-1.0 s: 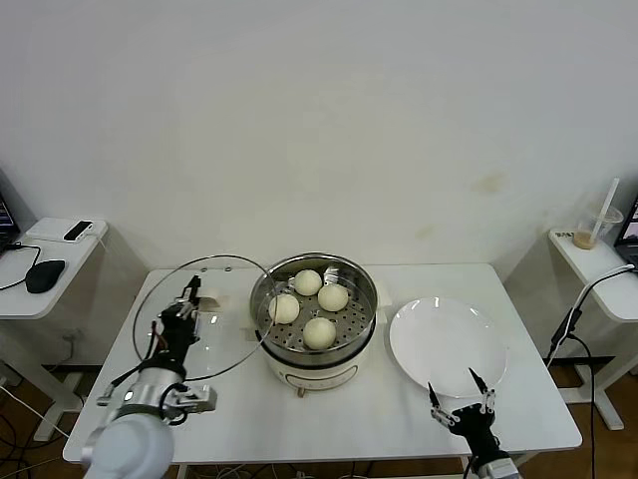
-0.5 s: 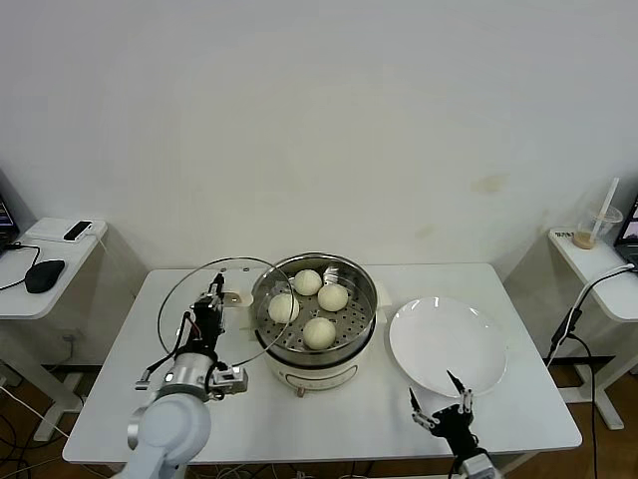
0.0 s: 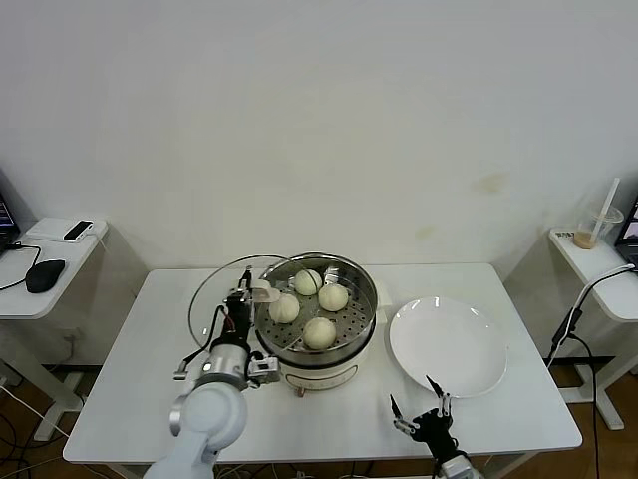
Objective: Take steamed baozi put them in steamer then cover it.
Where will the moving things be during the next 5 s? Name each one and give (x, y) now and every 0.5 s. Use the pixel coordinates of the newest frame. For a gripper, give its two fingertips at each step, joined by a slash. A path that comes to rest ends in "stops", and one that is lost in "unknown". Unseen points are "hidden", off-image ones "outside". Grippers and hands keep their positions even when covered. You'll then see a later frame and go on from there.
glass lid with cream handle: (255, 305) (277, 299) (298, 292) (304, 296) (309, 299) (314, 302) stops
robot's left gripper: (247, 271)/(248, 274) (275, 263)/(275, 266) (295, 256)/(295, 259) (309, 260)/(310, 263) (310, 263)/(311, 265) (314, 263)/(314, 266) (314, 264)/(315, 268) (311, 255)/(315, 278) (290, 261)/(299, 291) (235, 268)/(259, 295) (130, 295)/(176, 313)
robot's right gripper: (427, 377)/(392, 395) (419, 383)/(385, 401) (415, 386)/(382, 405) (414, 388)/(381, 408) (412, 390)/(379, 410) (410, 391)/(377, 411) (409, 391)/(377, 412) (407, 393)/(375, 414) (408, 394)/(375, 415) (416, 393)/(382, 413) (427, 390)/(392, 409)

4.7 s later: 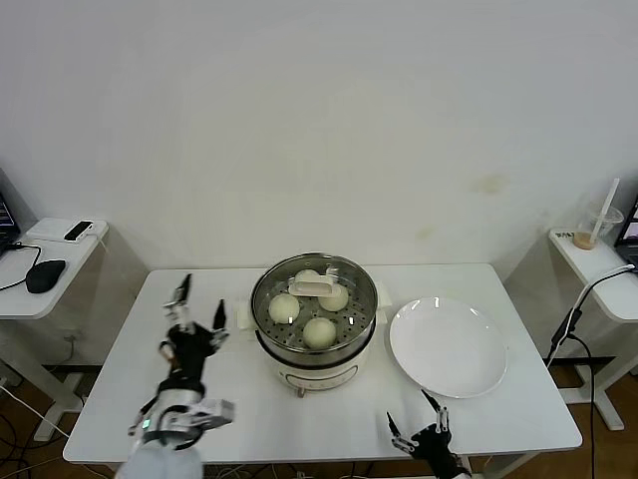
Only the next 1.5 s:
robot's left gripper: (192, 275)/(225, 300) (112, 319)/(162, 329) (109, 362)/(158, 358) (125, 388)/(171, 380)
robot's right gripper: (421, 392)/(387, 412) (433, 388)/(397, 408) (440, 388)/(404, 406) (439, 383)/(401, 398)

